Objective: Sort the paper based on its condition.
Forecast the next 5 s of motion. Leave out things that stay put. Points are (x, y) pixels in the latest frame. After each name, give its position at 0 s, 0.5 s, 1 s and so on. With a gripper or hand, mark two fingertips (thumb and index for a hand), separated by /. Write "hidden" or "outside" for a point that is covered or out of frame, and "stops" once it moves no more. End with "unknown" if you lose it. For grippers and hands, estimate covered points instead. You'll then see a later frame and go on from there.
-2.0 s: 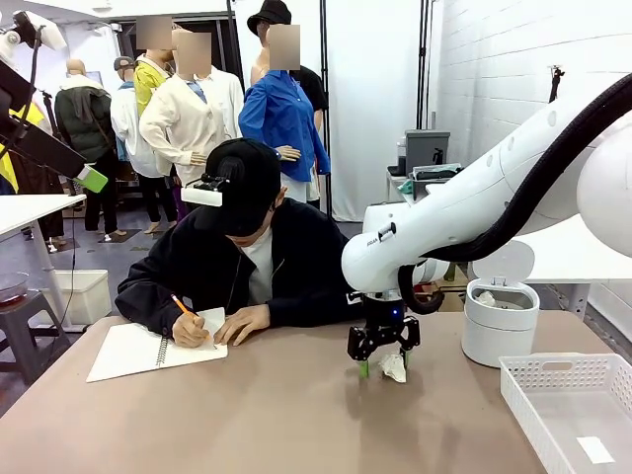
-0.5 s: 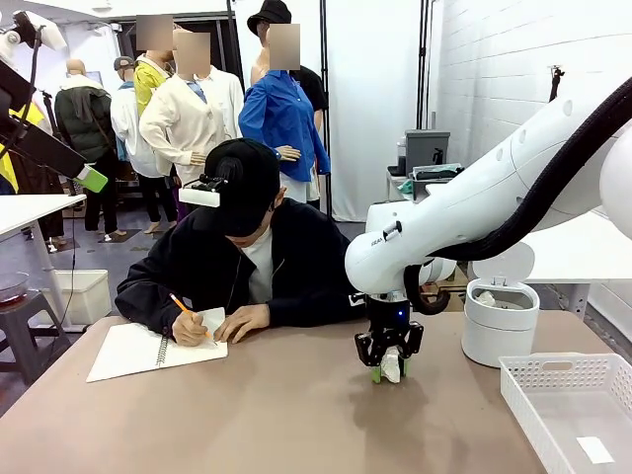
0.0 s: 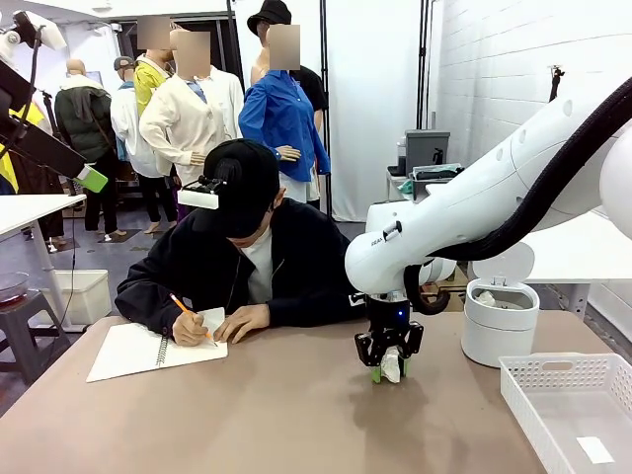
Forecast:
crumpled white paper ball: (391, 366) (390, 366) (405, 338) (430, 292) (456, 246) (489, 251) (505, 262) (507, 264) (503, 292) (500, 303) (500, 303)
robot's right gripper: (401, 376)/(376, 382) (397, 377)/(380, 381) (386, 362)/(369, 367) (404, 303)/(384, 307) (459, 257)/(438, 259) (507, 262)/(485, 262) (518, 271)/(498, 272) (514, 274)/(494, 275) (516, 274)/(493, 275) (526, 269)/(482, 271) (492, 284)/(448, 291)

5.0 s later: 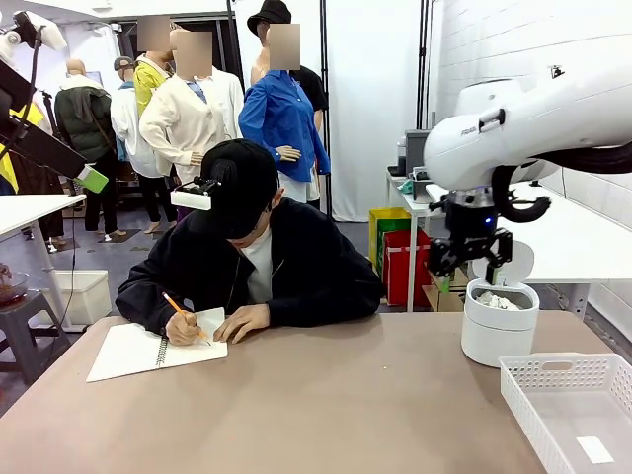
white notebook sheet: (195, 338) (195, 338) (195, 338) (212, 344) (220, 348) (220, 348) (221, 346) (224, 341) (225, 335) (230, 329) (247, 322)
open spiral notebook: (162, 347) (162, 347) (162, 347) (180, 348) (191, 350) stops
orange pencil: (187, 319) (186, 319) (184, 317) (157, 348) (182, 343) stops
hand on the left: (196, 322)/(200, 331) (194, 323)/(196, 333) (193, 320)/(196, 330) (158, 346)/(153, 360) (191, 348)/(177, 370) (190, 347)/(177, 370) (188, 350)/(176, 371) stops
hand on the right: (226, 319)/(214, 338) (226, 319)/(214, 338) (226, 319)/(214, 338) (235, 302)/(226, 334) (207, 355)/(213, 378) (208, 350)/(213, 369) (226, 343)/(226, 354) (244, 338)/(237, 348) (243, 335)/(243, 342) (246, 332)/(250, 337) (259, 328)/(265, 333)
robot's right gripper: (492, 284)/(448, 291) (450, 304)/(417, 321) (430, 303)/(403, 323) (431, 299)/(404, 318) (429, 299)/(402, 319) (372, 263)/(351, 287) (350, 201)/(328, 227) (374, 148)/(348, 168) (388, 145)/(364, 163) stops

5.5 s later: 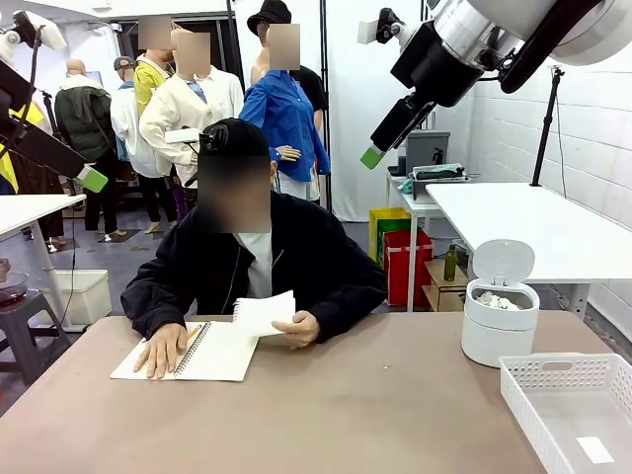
white notebook sheet: (265, 314) (268, 310) (262, 312) hidden hidden hidden hidden hidden (371, 359) stops
hand on the left: (183, 350)/(172, 371) (179, 334)/(162, 361) (175, 320)/(164, 339) (192, 302)/(194, 321) (209, 283)/(224, 304) (211, 275)/(232, 296) (190, 281)/(207, 301) (171, 305)/(180, 321) (170, 311)/(176, 324) (170, 312)/(176, 323) (172, 327)/(173, 338)
hand on the right: (273, 324)/(279, 330) (278, 322)/(287, 317) (275, 321)/(286, 305) (255, 302)/(257, 296) (235, 282)/(227, 288) (236, 272)/(223, 282) (269, 274)/(259, 281) (319, 330)/(319, 343) (298, 338)/(307, 350) (244, 315)/(241, 335) (244, 315)/(241, 334)

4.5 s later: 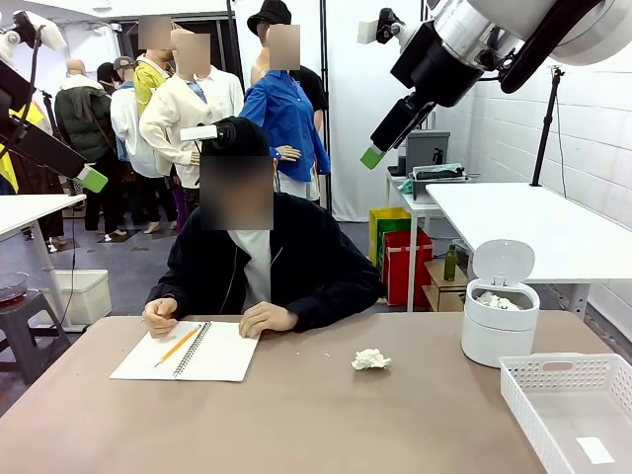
white notebook sheet: (221, 352) (221, 352) (221, 352) (214, 345) (207, 338) stops
open spiral notebook: (190, 352) (190, 352) (190, 352) (182, 348) (174, 344) stops
orange pencil: (178, 346) (178, 346) (180, 334) (188, 328) (196, 322) stops
hand on the left: (170, 312)/(176, 323) (172, 327)/(173, 338) (180, 339)/(168, 351) (192, 333)/(191, 344) (204, 328)/(214, 338) (211, 327)/(219, 337) stops
hand on the right: (244, 315)/(241, 335) (244, 315)/(241, 334) (237, 348)/(228, 370) (239, 335)/(229, 358) (241, 322)/(231, 345) (240, 319)/(227, 342) stops
robot's right gripper: (390, 147)/(366, 164) (390, 147)/(366, 164) (392, 157)/(370, 174) (419, 211)/(403, 225) (410, 261)/(397, 275) (404, 293)/(394, 313) (387, 315)/(379, 337) (378, 334)/(373, 357) (376, 334)/(371, 356) (378, 333)/(374, 356) (380, 336)/(377, 360)

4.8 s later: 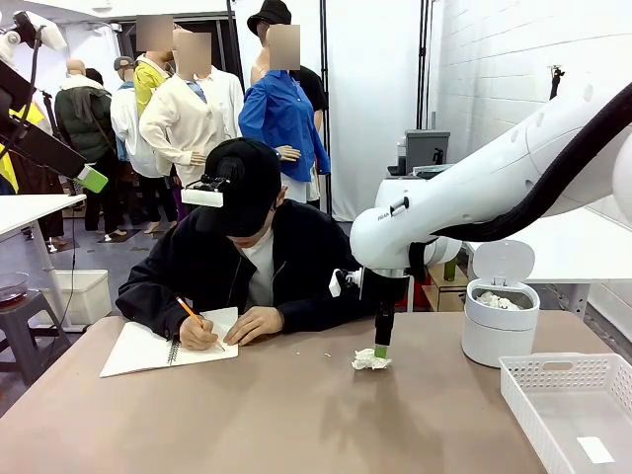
white notebook sheet: (371, 359) (371, 359) (368, 362) (368, 362) (367, 359) (366, 357) (366, 357) (363, 348) (372, 306) (427, 276) (473, 267)
robot's right gripper: (381, 334)/(378, 358) (378, 343)/(375, 365) (373, 354)/(372, 376) (371, 355)/(370, 377) (369, 356)/(369, 375) (369, 359)/(368, 373) (368, 361)/(367, 368) (366, 356)/(365, 361) (372, 313)/(369, 317) (434, 283)/(429, 287) (497, 272)/(490, 276)

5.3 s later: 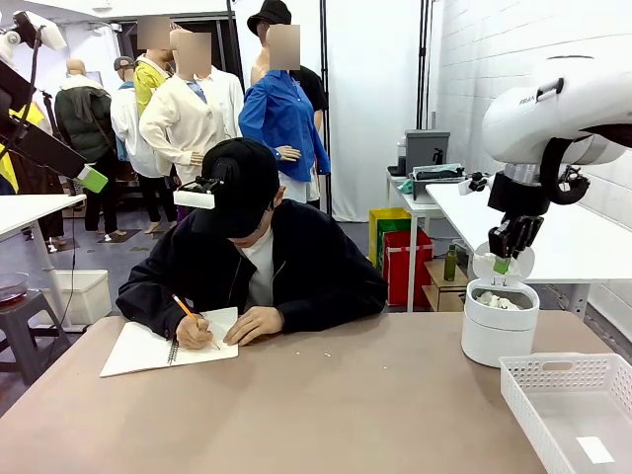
white notebook sheet: (497, 265) (496, 263) (502, 276) (507, 289) (511, 292) stops
white notebook sheet: (205, 337) (205, 337) (208, 340) (210, 343) (211, 343) (212, 341) (212, 340) (212, 332) (218, 324) (234, 318) (240, 302)
orange pencil: (196, 322) (195, 322) (181, 335) (168, 349) stops
hand on the left: (206, 327)/(212, 336) (205, 327)/(211, 336) (187, 341)/(180, 353) (168, 355)/(148, 371) (167, 356)/(149, 373) (172, 353)/(158, 370) (176, 351)/(167, 368) (175, 351)/(164, 369) (174, 349)/(162, 368) (174, 345)/(160, 364) (184, 329)/(173, 348)
hand on the right: (239, 319)/(224, 341) (239, 319)/(224, 341) (234, 326)/(226, 347) (229, 332)/(227, 354) (229, 334)/(225, 353) (229, 333)/(222, 349) (230, 333)/(219, 346) (233, 324)/(224, 336) (244, 317)/(233, 329) (265, 313)/(247, 327) (259, 307)/(241, 317)
robot's right gripper: (507, 269)/(500, 273) (507, 267)/(500, 271) (502, 284)/(495, 288) (514, 291)/(507, 295) (516, 297)/(509, 301) (521, 291)/(504, 303) (527, 282)/(500, 300) (520, 281)/(494, 299) (507, 288)/(487, 304) (509, 287)/(488, 304) (503, 289)/(482, 306)

